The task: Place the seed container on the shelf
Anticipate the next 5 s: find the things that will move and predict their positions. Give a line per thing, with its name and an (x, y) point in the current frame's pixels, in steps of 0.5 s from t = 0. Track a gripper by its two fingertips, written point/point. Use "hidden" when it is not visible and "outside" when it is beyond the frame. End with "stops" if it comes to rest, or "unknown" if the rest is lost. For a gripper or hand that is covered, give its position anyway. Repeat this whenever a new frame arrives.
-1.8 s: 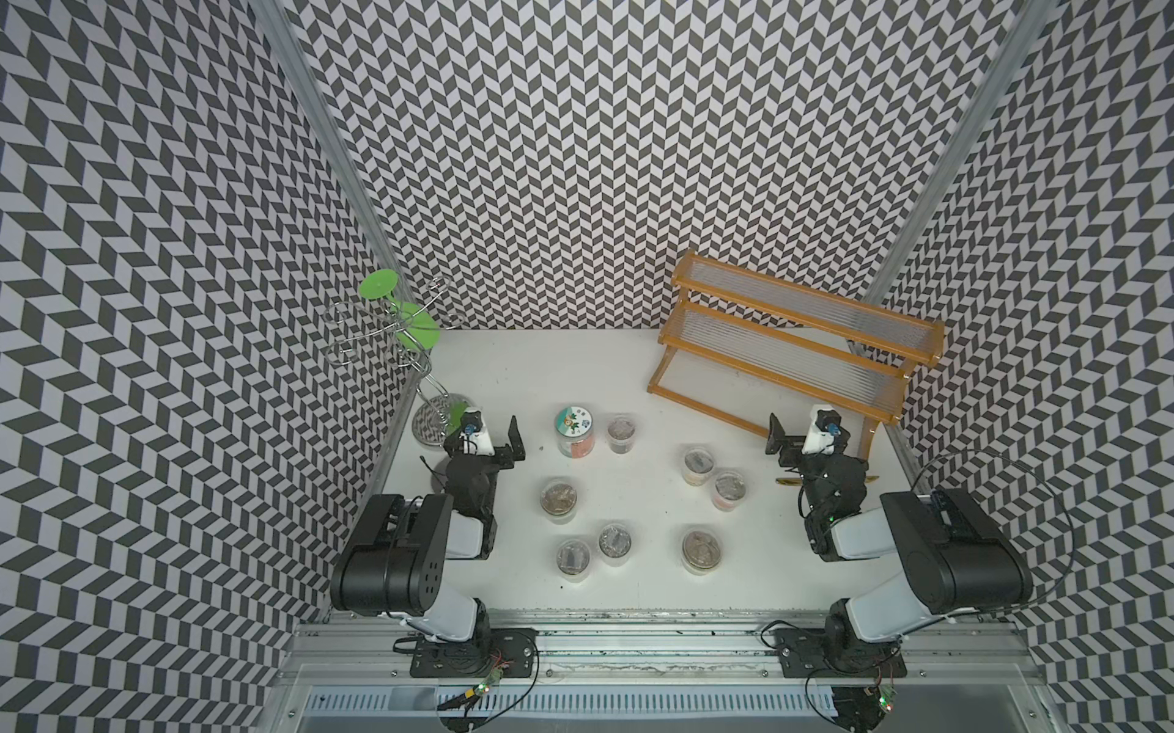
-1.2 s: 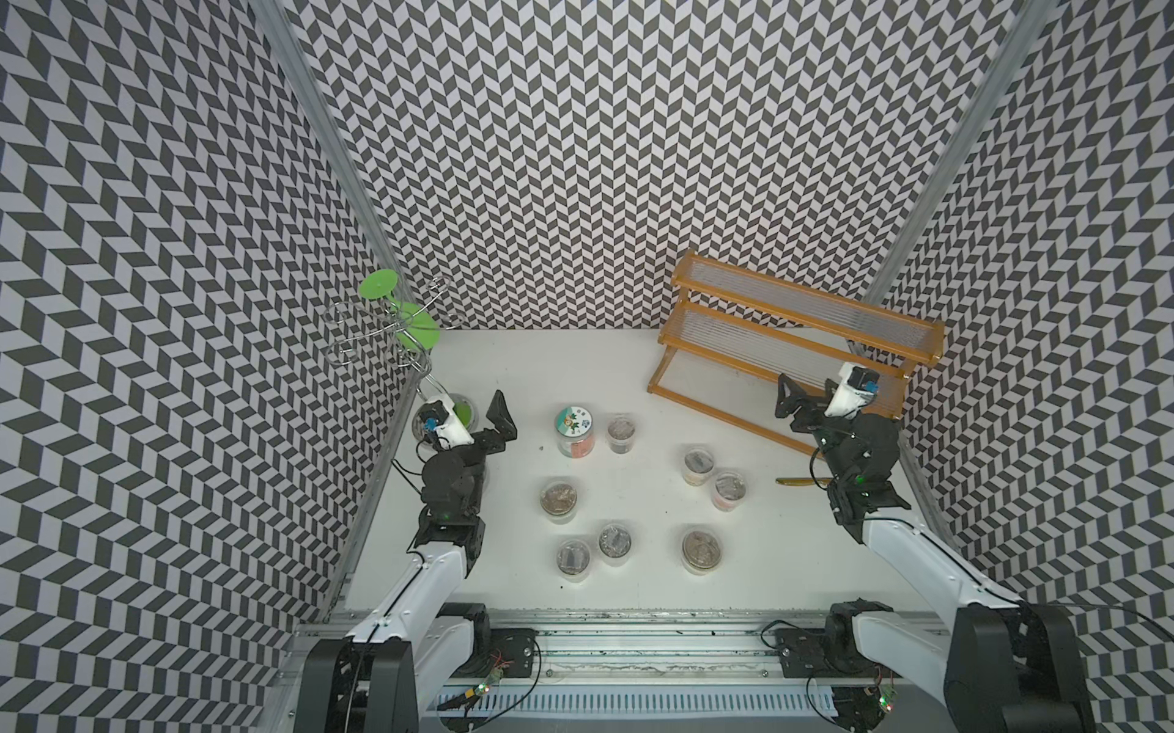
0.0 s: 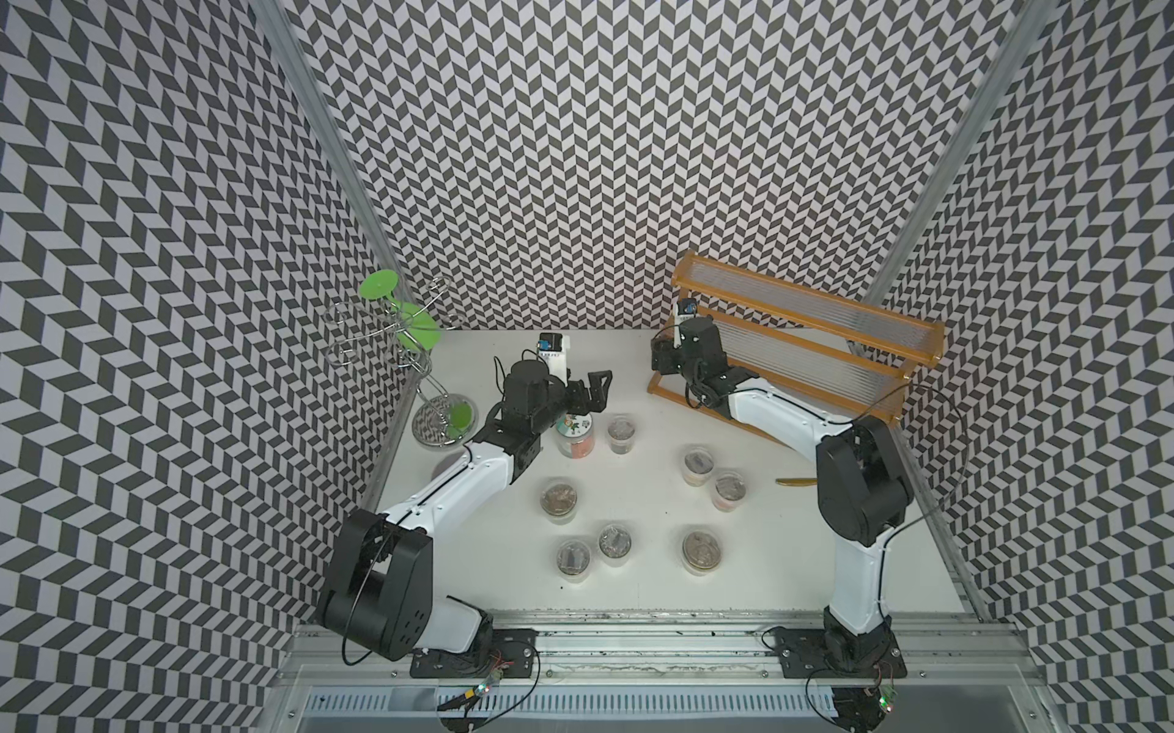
wooden tiered shelf: (792, 354) (792, 355) (786, 359) (751, 367) (713, 377) (703, 379) (703, 379) (703, 379) (698, 377) stops
jar with colorful lid: (576, 431) (576, 431) (576, 431) (568, 433) (558, 435) (556, 436) stops
clear container of dark seeds: (622, 432) (622, 432) (622, 432) (616, 446) (609, 461) stops
robot's left gripper: (571, 371)/(611, 374) (548, 379)/(591, 380) (532, 382)/(577, 380) (509, 400)/(555, 390) (488, 427)/(531, 409) (504, 423)/(547, 410) (548, 397)/(588, 394) (570, 392)/(608, 391) (578, 386)/(609, 383) (568, 398)/(597, 394) (567, 393)/(596, 387)
robot's right gripper: (653, 340)/(685, 337) (651, 324)/(674, 326) (650, 330)/(662, 330) (604, 365)/(616, 363) (567, 402)/(578, 396) (571, 405)/(592, 392) (744, 401)/(771, 403) (821, 395)/(846, 413) (797, 377)/(813, 390) (782, 364)/(797, 373) (786, 364)/(806, 376)

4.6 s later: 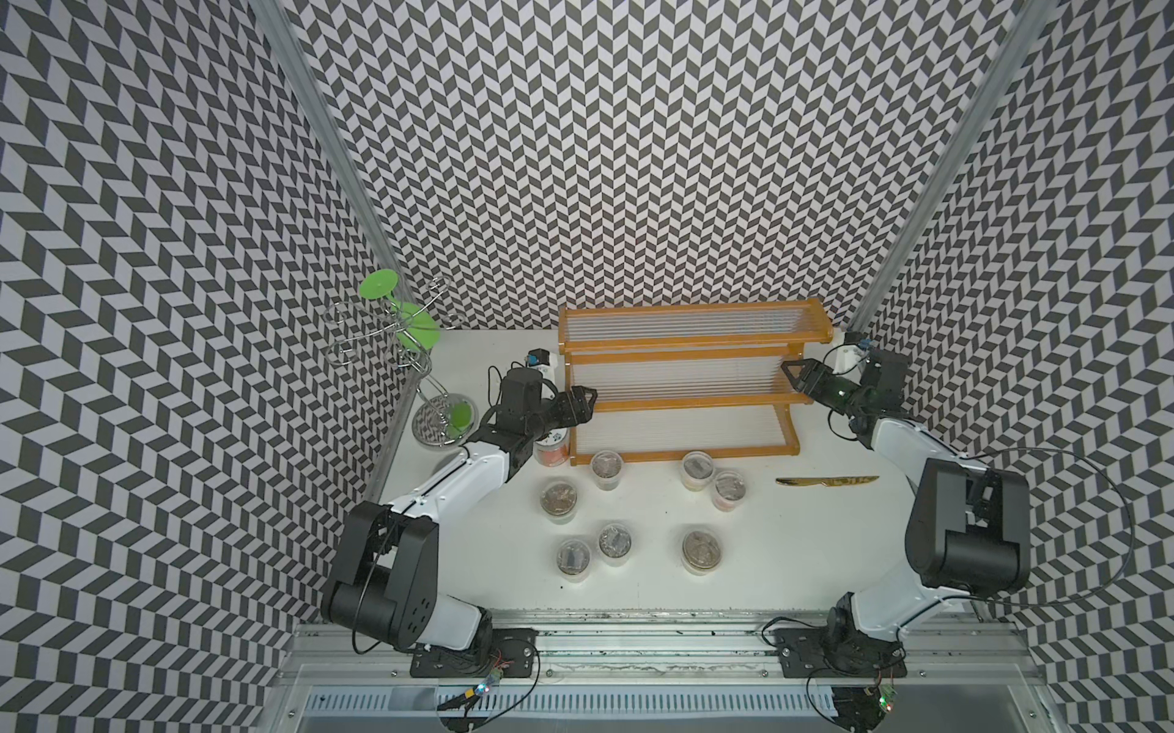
robot's left gripper: (568, 398)/(597, 393) (565, 394)/(596, 389) (549, 396)/(587, 393) (607, 466)/(642, 483) (644, 485)/(680, 509) (650, 480)/(686, 504) (648, 477)/(686, 500) (647, 476)/(684, 499) (646, 474)/(684, 497) (652, 476)/(688, 502) (678, 479)/(712, 512)
robot's right gripper: (781, 364)/(797, 373) (796, 365)/(820, 380) (804, 391)/(832, 403) (732, 464)/(762, 470) (717, 495)/(752, 499) (714, 491)/(753, 491) (718, 482)/(754, 480) stops

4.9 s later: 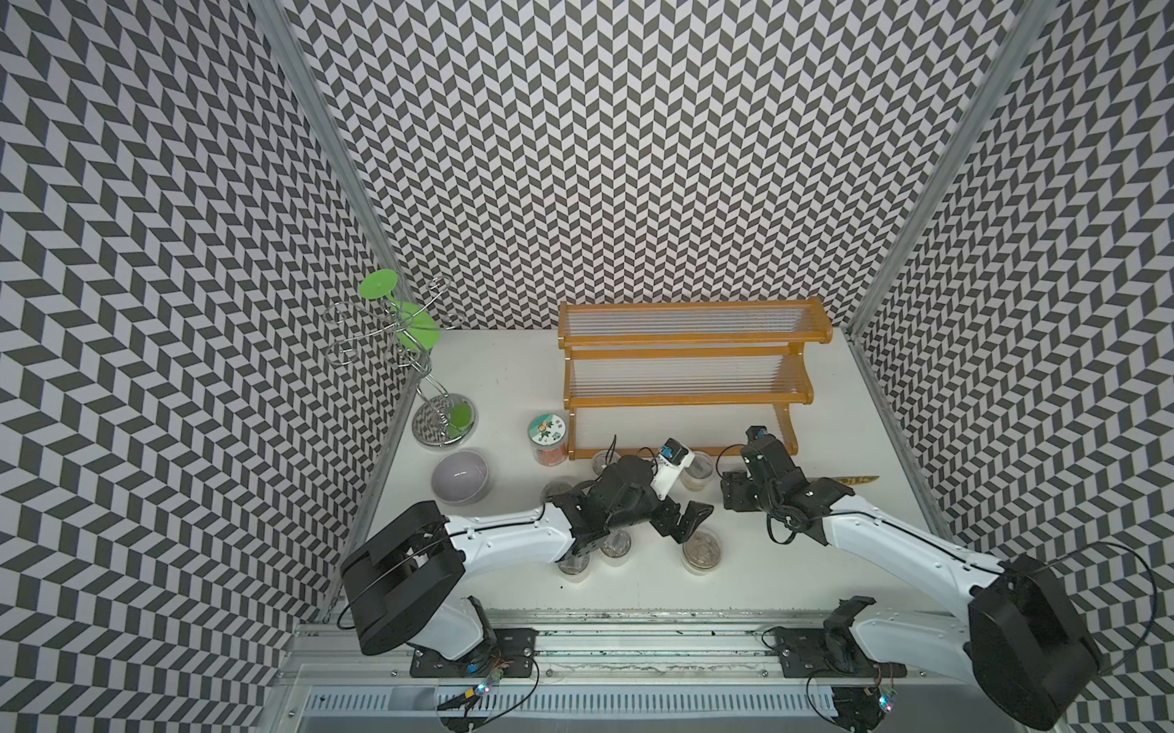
seed container with red label: (736, 489) (742, 476) (754, 442) (767, 387) (785, 334) (791, 311) stops
robot's left gripper: (678, 478)/(712, 511) (675, 473)/(711, 507) (686, 455)/(720, 494) (708, 426)/(742, 468) (704, 423)/(739, 464) (697, 418)/(732, 458) stops
robot's right gripper: (723, 484)/(758, 483) (728, 466)/(764, 467) (738, 434)/(777, 433) (743, 380)/(786, 378) (772, 320)/(816, 322) (782, 300)/(823, 304) stops

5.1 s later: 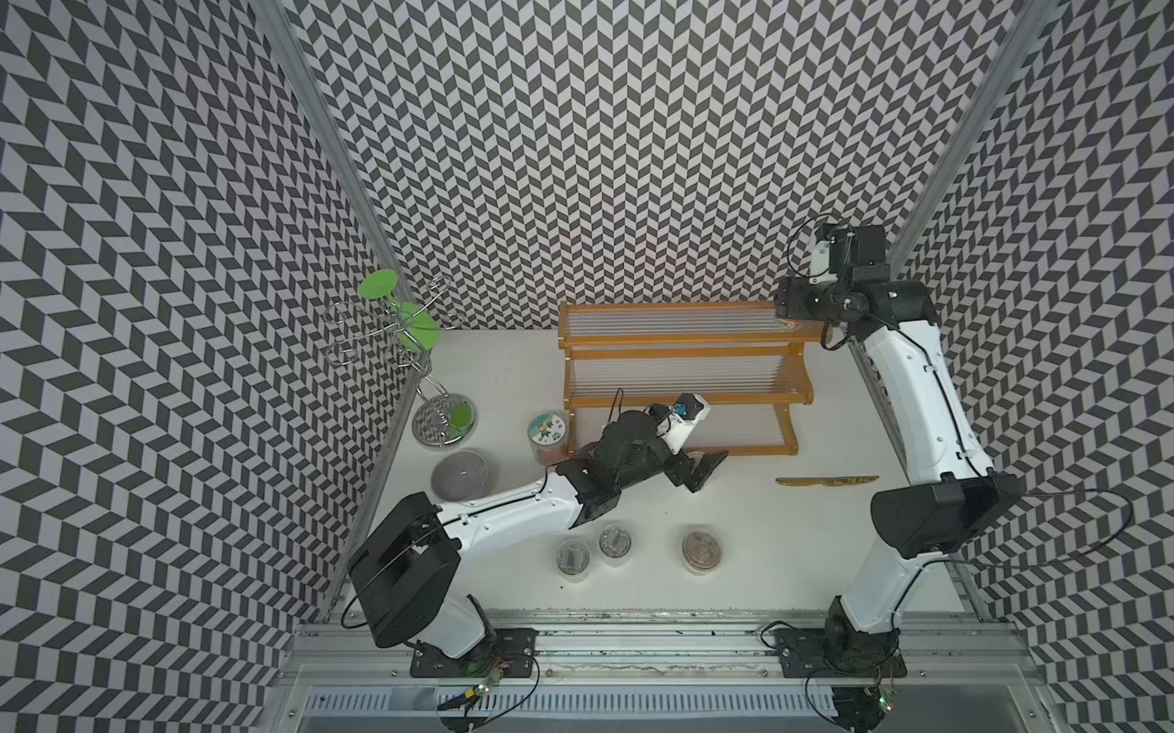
robot's left gripper: (691, 415)/(727, 453) (691, 415)/(727, 453) (691, 416)/(727, 454) (688, 410)/(725, 447) (662, 421)/(699, 453) (649, 454)/(684, 484) (641, 472)/(676, 498) (638, 468)/(676, 491) (631, 457)/(670, 480) stops
robot's right gripper: (779, 296)/(820, 298) (787, 297)/(830, 299) (783, 296)/(826, 298) (794, 283)/(846, 287) (784, 370)/(827, 370) (723, 464)/(760, 459) (698, 488)/(737, 480) (687, 483)/(727, 471) (677, 474)/(718, 461) stops

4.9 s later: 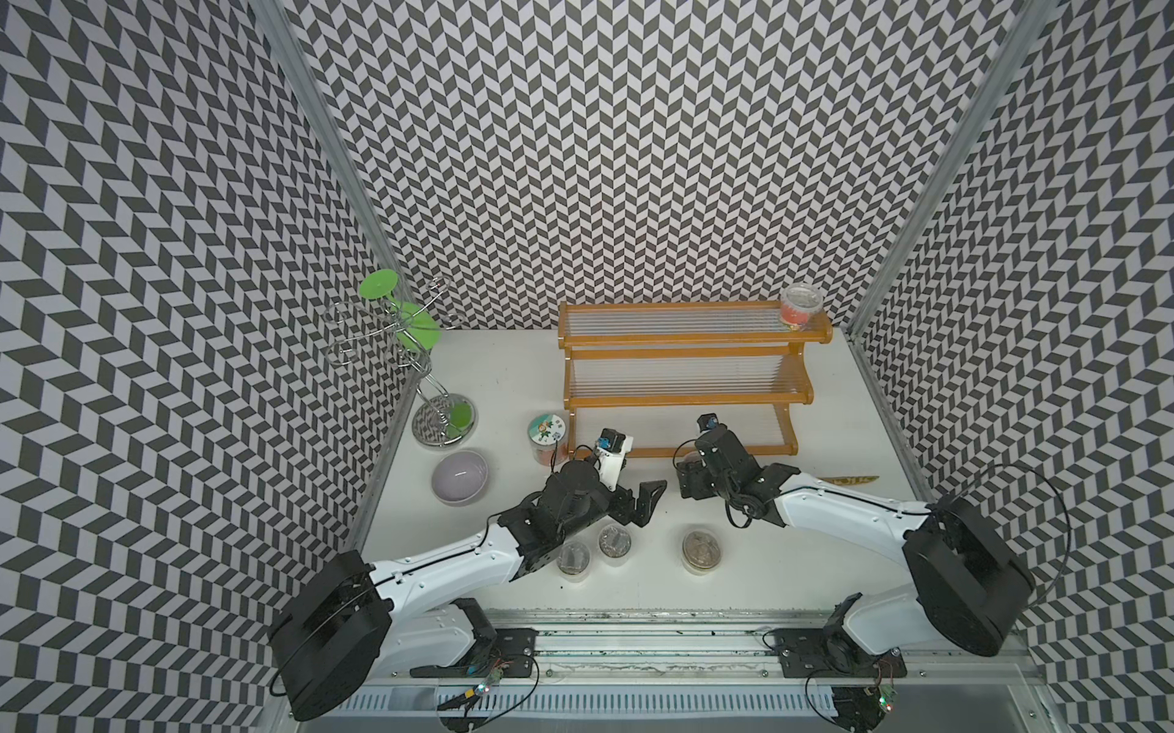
seed container with yellow label: (692, 473) (692, 473) (692, 473) (692, 474) (693, 477) (695, 480) (695, 480) (698, 482) (714, 491) (729, 500) (736, 507)
robot's left gripper: (625, 462)/(665, 484) (625, 462)/(664, 484) (624, 465)/(663, 486) (624, 465)/(663, 486) (624, 466)/(663, 487) (623, 467)/(662, 488) (623, 468)/(662, 489) (623, 468)/(662, 489) (632, 459)/(670, 482) (659, 428)/(697, 457) (672, 457)/(705, 486)
robot's right gripper: (678, 471)/(716, 464) (679, 473)/(714, 467) (682, 475)/(716, 468) (680, 477)/(715, 469) (682, 477)/(713, 469) (683, 489)/(717, 477) (681, 486)/(714, 475) (684, 485)/(717, 474) (692, 442)/(728, 433) (711, 391)/(753, 383) (735, 480)/(778, 482)

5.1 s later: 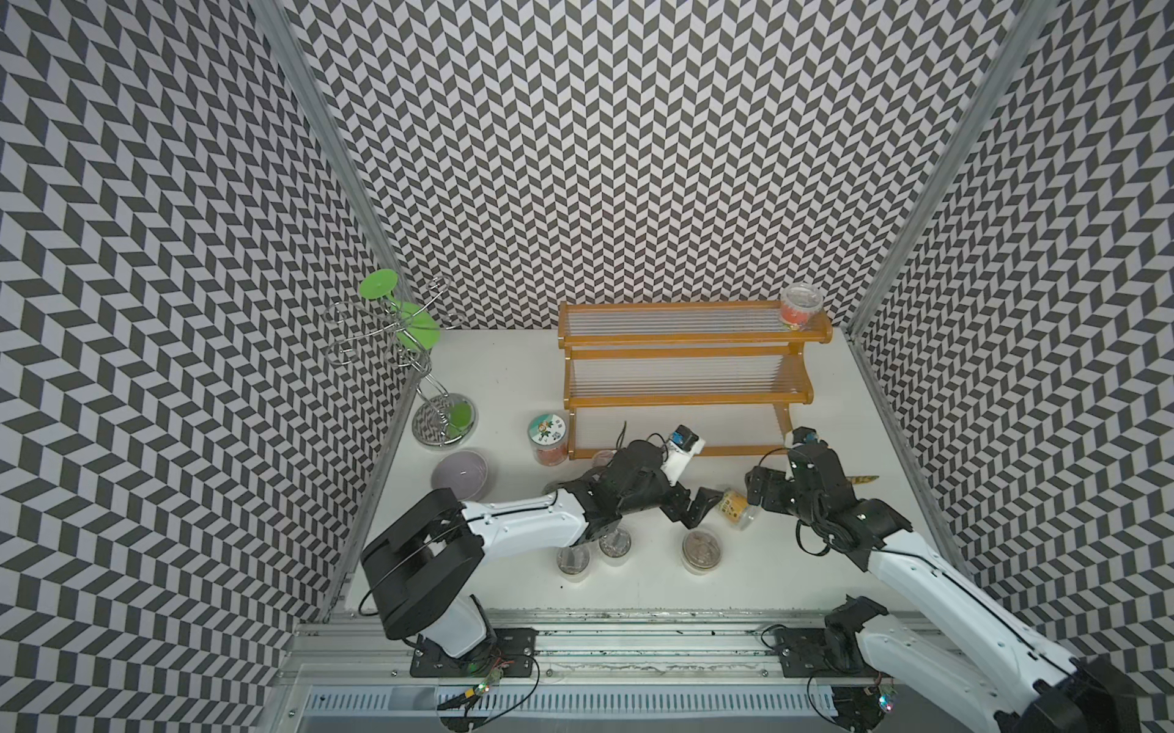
seed container with yellow label: (737, 508) (743, 508) (739, 504) (721, 490) (713, 487) (704, 477) (697, 469) (695, 466) (702, 485) (708, 497) (708, 495)
robot's left gripper: (688, 465)/(722, 497) (728, 487)/(762, 525) (725, 488)/(749, 512) (703, 479)/(725, 490) (691, 492)/(710, 490) (685, 479)/(706, 477) (675, 480)/(697, 477) (675, 471)/(695, 465) (685, 492)/(706, 486) (680, 493)/(708, 485) (661, 461)/(697, 465)
robot's right gripper: (745, 478)/(788, 485) (766, 479)/(802, 504) (766, 476)/(803, 498) (748, 478)/(786, 493) (730, 477)/(760, 485) (715, 488)/(740, 493) (706, 479)/(730, 483) (698, 466)/(721, 468) (706, 464)/(729, 468) (709, 471)/(736, 474) (705, 478)/(739, 472)

